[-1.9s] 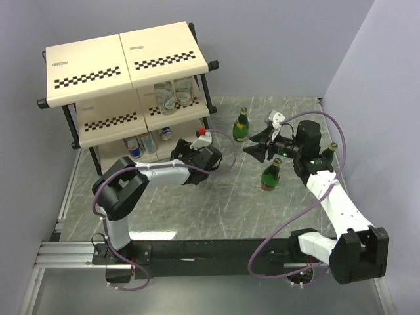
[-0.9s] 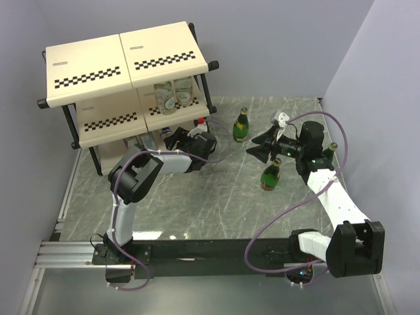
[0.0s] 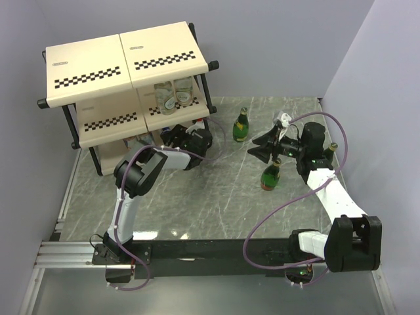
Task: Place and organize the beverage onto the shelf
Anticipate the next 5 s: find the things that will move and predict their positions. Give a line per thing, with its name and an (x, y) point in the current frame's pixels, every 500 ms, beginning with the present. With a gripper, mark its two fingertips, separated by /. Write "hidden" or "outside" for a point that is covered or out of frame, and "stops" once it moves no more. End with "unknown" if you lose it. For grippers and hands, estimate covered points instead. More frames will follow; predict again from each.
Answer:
blue and silver drink can: (165, 131) (165, 131) hidden hidden hidden (170, 133) (172, 136) (181, 146) (181, 160) (179, 168) hidden
robot's left gripper: (162, 135)/(172, 139) (162, 133)/(173, 137) (162, 131)/(174, 135) (160, 131)/(173, 135) (162, 131)/(171, 133) (166, 134)/(175, 136) (174, 142)/(184, 144) (183, 155)/(193, 157) (185, 179)/(197, 179) (183, 186)/(202, 185) (178, 186)/(201, 180)

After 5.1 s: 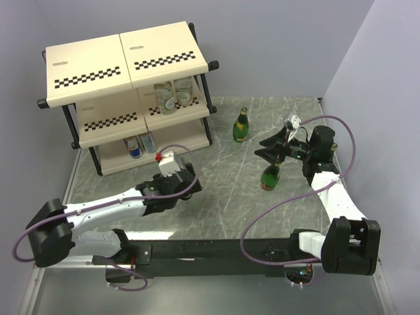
robot's left gripper: (176, 187)/(197, 181) (173, 182)/(192, 174) (179, 179)/(189, 175) (192, 185)/(203, 187) (204, 183)/(215, 189) (205, 182)/(215, 189) (205, 181)/(215, 188) (207, 170)/(226, 182) (212, 165)/(229, 176) (216, 163)/(232, 175) (220, 167)/(229, 175)
robot's right gripper: (255, 151)/(259, 142) (254, 154)/(259, 145) (254, 157)/(257, 149) (240, 166)/(241, 157) (222, 166)/(228, 158) (215, 165)/(223, 162) (214, 164)/(219, 163) (216, 163)/(225, 155) (220, 164)/(230, 155) (220, 165)/(229, 157) (218, 165)/(227, 157)

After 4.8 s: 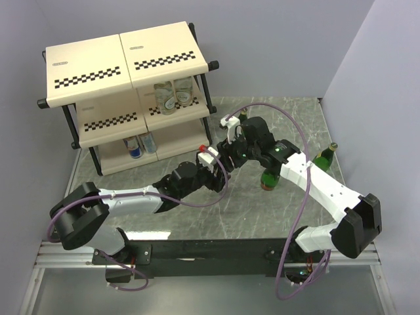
blue and silver drink can: (217, 171) (217, 171) (215, 174) (213, 176) (211, 178) (211, 179) (211, 179) (195, 164) (181, 153) hidden hidden
robot's left gripper: (218, 166)/(230, 176) (220, 167)/(229, 175) (209, 176)/(218, 184) (206, 174)/(215, 182) (207, 178)/(216, 185) (207, 175)/(216, 182) (209, 175)/(217, 182) (194, 162)/(205, 166) (174, 151)/(187, 150) (170, 141)/(182, 139) (165, 137)/(177, 135)
robot's right gripper: (217, 165)/(226, 157) (218, 164)/(227, 156) (220, 161)/(230, 150) (224, 157)/(224, 157) (212, 169)/(212, 169) (224, 153)/(224, 153) (214, 165)/(214, 165) (240, 142)/(240, 142) (242, 141)/(242, 141) stops

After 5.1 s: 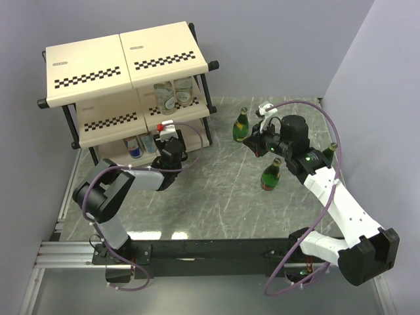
robot's left gripper: (165, 137)/(177, 135) (164, 136)/(176, 133) (163, 136)/(174, 133) (162, 134)/(173, 131) (161, 134)/(173, 131) (160, 135)/(175, 130) (159, 135)/(176, 130) (166, 144)/(180, 141) (195, 142)/(195, 142) (194, 144)/(194, 144) (192, 140)/(192, 140)

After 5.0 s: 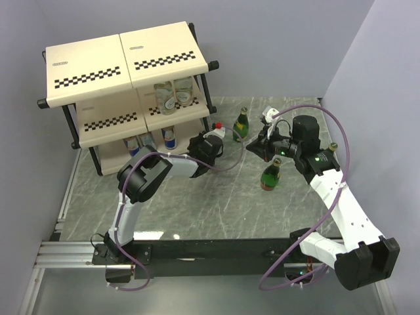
robot's left gripper: (192, 139)/(192, 139) (185, 137)/(185, 137) (180, 135)/(180, 135) (176, 137)/(176, 137) (173, 139)/(173, 139) (175, 136)/(175, 136) (185, 145)/(190, 148) (183, 145)/(205, 155) (172, 153)/(193, 168) (177, 157)/(195, 175) (178, 158)/(196, 175)
robot's right gripper: (247, 147)/(247, 147) (247, 147)/(247, 147) (246, 147)/(246, 147) (246, 147)/(246, 147) (246, 147)/(246, 147) (247, 147)/(247, 147) (248, 147)/(248, 147) (268, 144)/(283, 127) (273, 173)/(283, 158) (272, 174)/(283, 160) (271, 168)/(281, 156)

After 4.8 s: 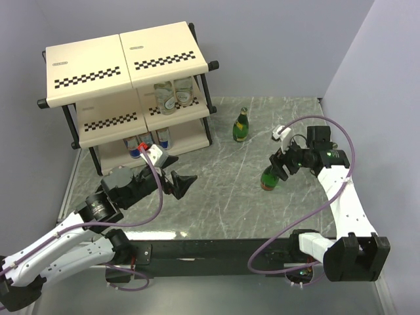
green glass bottle: (270, 176) (270, 176) (270, 177) (258, 174) (250, 172) (249, 168) (249, 167) (242, 165) (234, 162) (221, 154) (186, 115)
robot's left gripper: (178, 158)/(196, 175) (179, 158)/(197, 176) (190, 162)/(206, 180) (226, 164)/(236, 184) (248, 156)/(258, 179) (251, 154)/(261, 177) (252, 154)/(261, 175) (253, 155)/(261, 172) (240, 164)/(249, 179) (222, 151)/(234, 165) (179, 102)/(198, 112)
robot's right gripper: (271, 172)/(281, 158) (271, 166)/(277, 158) (271, 166)/(275, 161) (258, 163)/(262, 158) (251, 157)/(255, 152) (250, 154)/(254, 149) (251, 152)/(255, 147) (251, 151)/(255, 146) (245, 146)/(256, 133) (265, 138)/(279, 133) (259, 147)/(270, 140)

